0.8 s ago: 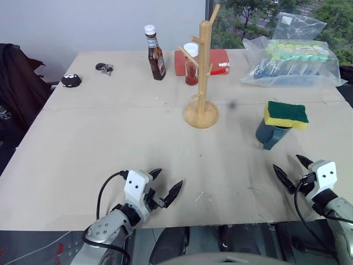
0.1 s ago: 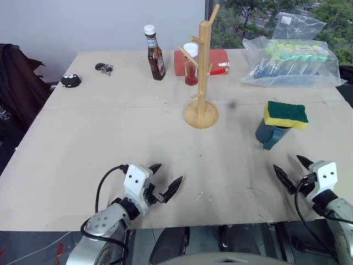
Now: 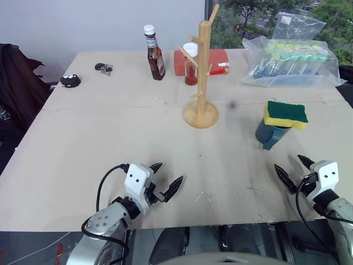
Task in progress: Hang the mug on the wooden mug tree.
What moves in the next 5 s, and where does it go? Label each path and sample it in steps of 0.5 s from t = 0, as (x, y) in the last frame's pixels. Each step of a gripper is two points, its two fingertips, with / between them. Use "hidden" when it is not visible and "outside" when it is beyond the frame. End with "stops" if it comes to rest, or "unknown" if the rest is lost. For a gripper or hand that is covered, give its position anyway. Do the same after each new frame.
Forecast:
yellow and green sponge: (286, 115) (285, 115) (285, 115) (287, 115) (293, 113) (319, 129) (337, 152) (338, 160) stops
left gripper: (163, 163)/(183, 176) (182, 129)/(202, 148) (194, 115)/(214, 137) (203, 116)/(221, 142) (209, 115)/(226, 143) (225, 120)/(239, 152) (234, 127)/(245, 160) (228, 131)/(238, 163) (221, 133)/(231, 163) (222, 132)/(232, 162) (222, 131)/(233, 161)
right gripper: (274, 163)/(297, 155) (289, 122)/(314, 119) (290, 106)/(313, 110) (290, 108)/(306, 112) (300, 104)/(310, 106) (327, 121)/(334, 122) outside outside (271, 147)/(295, 147) (270, 144)/(286, 147) (276, 143)/(287, 144)

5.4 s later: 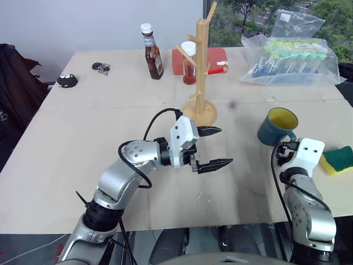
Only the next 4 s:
teal mug with yellow interior: (277, 128) (271, 115) (263, 99) (254, 83) (239, 85) (223, 88) (218, 87) (214, 95) (216, 96)
left gripper: (222, 130)/(233, 160) (213, 121)/(229, 147) (203, 109)/(225, 130) (192, 97)/(220, 113) (186, 97)/(215, 112) (181, 99)/(210, 113) (180, 107)/(209, 122) (172, 130)/(197, 145) (157, 152)/(180, 166)
right gripper: (281, 142)/(288, 141) (276, 118)/(282, 119) (267, 88)/(271, 91) (258, 58)/(260, 63) (243, 62)/(244, 61) (228, 67)/(226, 58) (231, 72)/(234, 49) (252, 105)/(264, 84) (261, 147)/(276, 133)

